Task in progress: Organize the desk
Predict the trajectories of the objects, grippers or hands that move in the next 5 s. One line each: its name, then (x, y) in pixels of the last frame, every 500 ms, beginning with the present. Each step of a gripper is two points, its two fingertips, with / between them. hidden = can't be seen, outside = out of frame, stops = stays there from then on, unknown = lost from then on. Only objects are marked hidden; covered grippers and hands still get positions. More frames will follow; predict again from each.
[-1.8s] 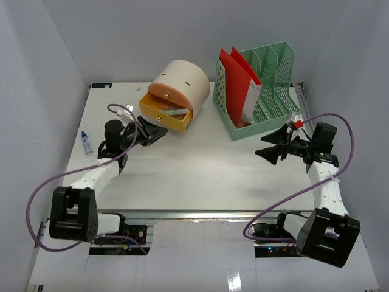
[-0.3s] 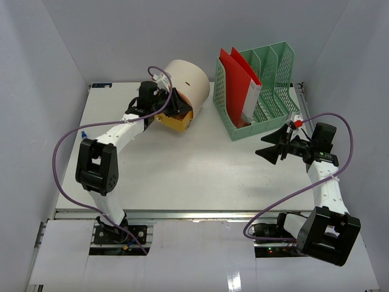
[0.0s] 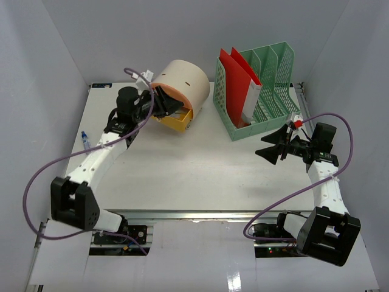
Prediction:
yellow drawer: (166, 112) (166, 112) (166, 112) (168, 110) (171, 107) (171, 106) stops
robot's left gripper: (177, 104)/(182, 103) (147, 131)/(149, 129) (154, 129)/(155, 127) (156, 118)/(157, 115) (158, 115)/(160, 111) (160, 113)/(163, 108) (161, 115)/(165, 107) (161, 118)/(166, 110) (164, 117)/(168, 111) (167, 118)/(170, 113) (170, 118)/(172, 113)

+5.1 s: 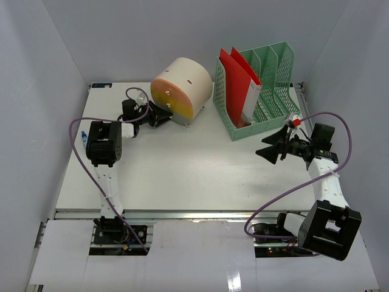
gray-green drawer: (175, 115) (174, 117) (169, 122) stops
small clear bottle with blue cap: (87, 143) (87, 143) hidden (87, 143) hidden hidden hidden (101, 142) (145, 132) (162, 118) hidden
robot's left gripper: (170, 118)/(172, 114) (169, 121)/(170, 119) (163, 132)/(166, 127) (148, 128)/(156, 120) (95, 141)/(113, 131) (79, 149)/(94, 139) (83, 151)/(92, 144) (96, 149)/(101, 144) (147, 138)/(149, 133) (165, 123)/(166, 117) (168, 116)/(170, 110)

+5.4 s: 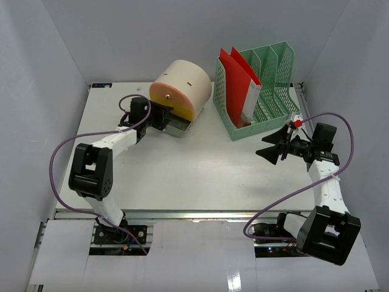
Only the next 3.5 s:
gray-green drawer: (168, 121) (168, 121) (168, 121) (168, 121) (171, 118) (176, 115) stops
robot's left gripper: (169, 119)/(172, 108) (160, 114)/(169, 107) (139, 150)/(153, 149) (130, 164)/(144, 161) (130, 167)/(143, 164) (130, 167)/(143, 163) (145, 164)/(158, 163) (152, 156)/(165, 157)
robot's right gripper: (256, 151)/(262, 139) (247, 161)/(250, 145) (190, 163)/(188, 151) (156, 146)/(158, 140) (165, 135)/(170, 126) (171, 134)/(178, 121) (199, 140)/(206, 120) (259, 149)/(277, 140)

